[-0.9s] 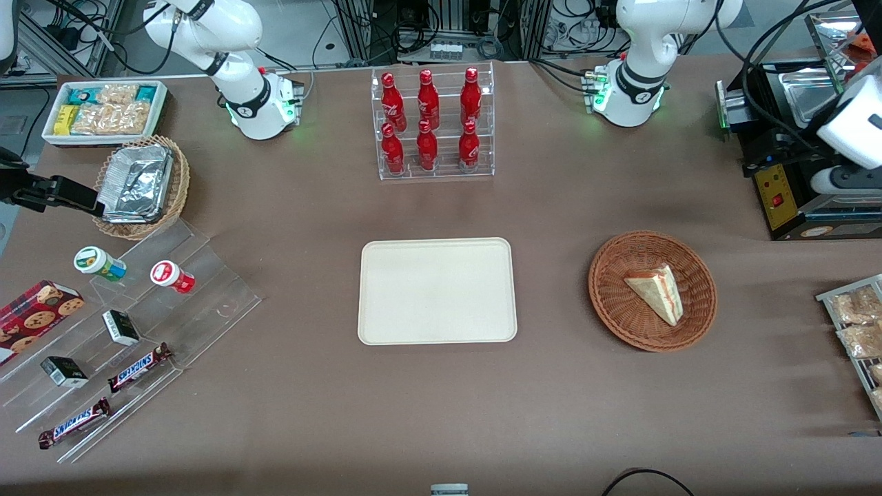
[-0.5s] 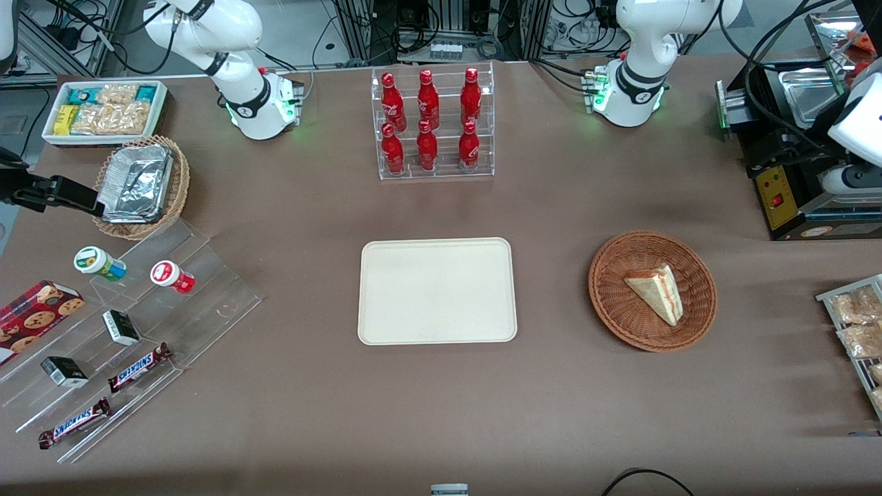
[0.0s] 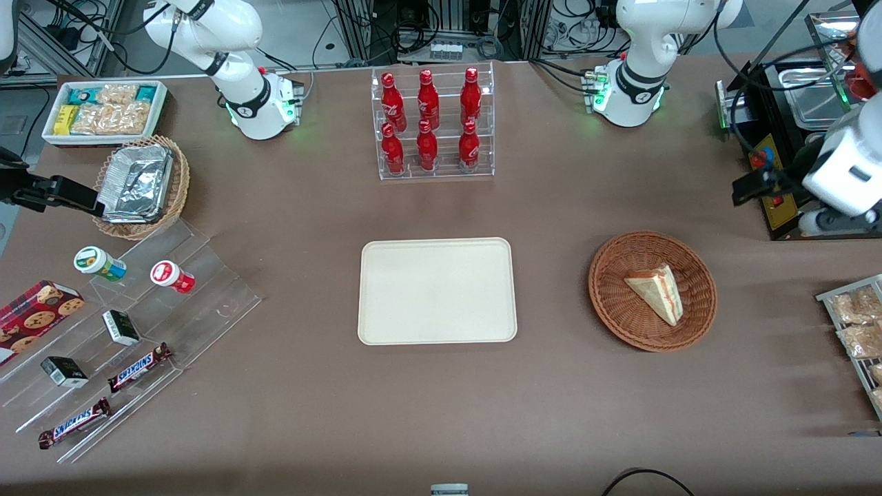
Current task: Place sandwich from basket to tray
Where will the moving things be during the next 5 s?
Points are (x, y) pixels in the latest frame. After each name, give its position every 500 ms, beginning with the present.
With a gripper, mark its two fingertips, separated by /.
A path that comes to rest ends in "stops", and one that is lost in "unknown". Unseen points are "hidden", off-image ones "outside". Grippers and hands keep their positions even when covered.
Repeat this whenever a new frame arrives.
triangular sandwich: (659, 292) (659, 292) (659, 292) (659, 292) (659, 292) (659, 292) (659, 292) (658, 294) (618, 291) (553, 286) (488, 280)
gripper: (736, 201)/(792, 197) (716, 244)/(763, 236) (696, 268)/(733, 252) (672, 285)/(704, 266) (655, 288)/(685, 269) (650, 288)/(679, 268) (647, 291)/(672, 274) (654, 288)/(663, 281) (649, 275)/(660, 269) (579, 252)/(593, 249) (479, 250)/(493, 249)

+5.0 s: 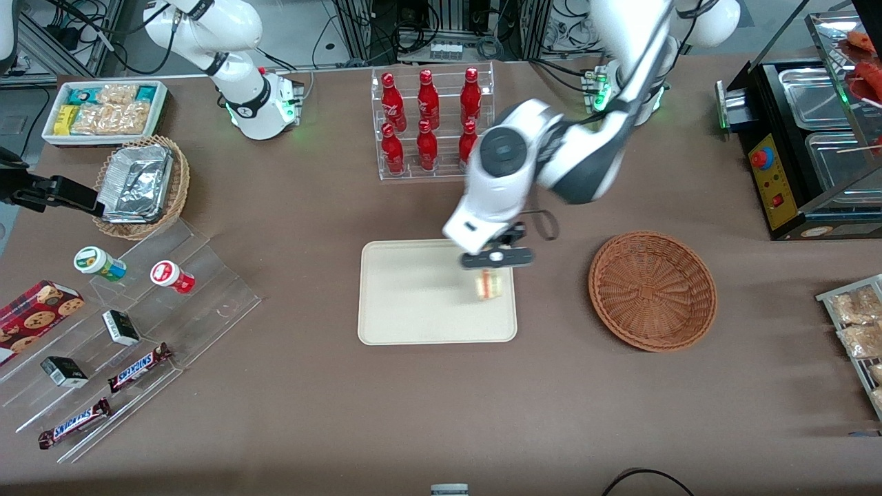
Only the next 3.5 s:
triangular sandwich: (487, 280) (459, 284) (438, 286) stops
gripper: (478, 250)/(492, 249) (433, 264)/(445, 264) (433, 272)/(446, 272) (418, 274)/(455, 275) (448, 247)/(492, 240) (549, 209)/(602, 201) (657, 180)/(718, 180) (735, 154)/(800, 157)

